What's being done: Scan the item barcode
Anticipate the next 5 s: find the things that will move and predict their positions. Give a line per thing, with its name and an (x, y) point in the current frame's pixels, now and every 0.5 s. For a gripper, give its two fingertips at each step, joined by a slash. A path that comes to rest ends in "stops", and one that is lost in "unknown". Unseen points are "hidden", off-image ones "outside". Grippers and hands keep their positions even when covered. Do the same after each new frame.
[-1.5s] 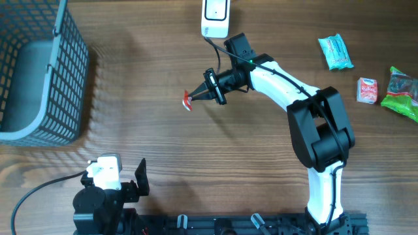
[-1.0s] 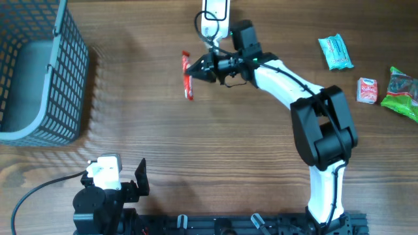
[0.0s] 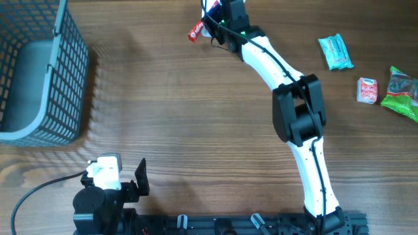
red Nescafe stick sachet: (203, 23) (242, 28) (281, 33) (343, 58) (364, 74) (357, 72) stops
robot's right gripper: (204, 18)/(204, 18) (207, 19)/(207, 20) (260, 27)/(260, 27) (360, 61)/(360, 61) (378, 73)/(381, 75) (361, 62)/(386, 83) (295, 5)/(327, 23) (299, 10)/(336, 27) (314, 8)/(358, 21) (363, 41)/(413, 46) (353, 104)/(390, 108)

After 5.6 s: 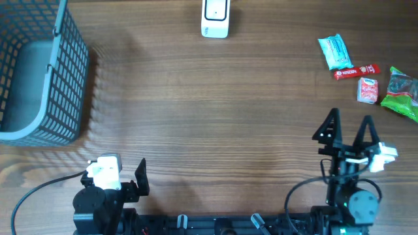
robot's left gripper: (107, 162)/(143, 161) (107, 162)/(143, 161) (107, 162)/(143, 161) (107, 162)/(143, 161) (105, 162)/(141, 161) (97, 127)/(138, 130) (122, 122)/(157, 129) (121, 122)/(156, 128) stops
robot's right gripper: (334, 109)/(366, 116) (321, 114)/(351, 123) (315, 115)/(348, 122) stops

